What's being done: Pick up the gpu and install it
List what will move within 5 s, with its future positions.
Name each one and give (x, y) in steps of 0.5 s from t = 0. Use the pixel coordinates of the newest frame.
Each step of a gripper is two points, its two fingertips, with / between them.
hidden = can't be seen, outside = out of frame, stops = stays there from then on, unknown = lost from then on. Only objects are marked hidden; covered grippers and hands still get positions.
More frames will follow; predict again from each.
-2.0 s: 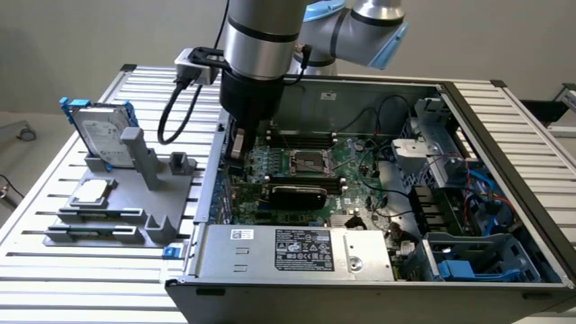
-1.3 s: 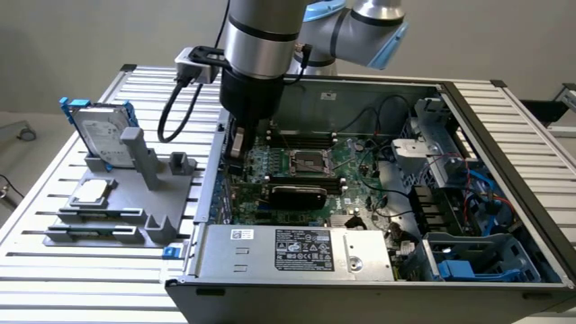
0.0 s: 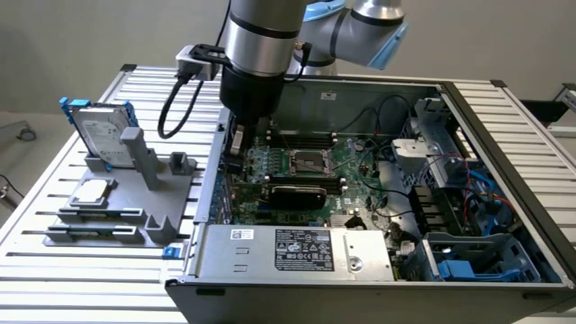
gripper: (235, 171)/(235, 171) (234, 171)/(234, 171) (234, 170)/(234, 171) (234, 171)/(234, 171) (234, 171)/(234, 172) (234, 171)/(234, 172) (234, 171)/(234, 172) (240, 171)/(239, 171) (247, 169)/(247, 169) (258, 168)/(258, 168) (269, 168)/(269, 168)

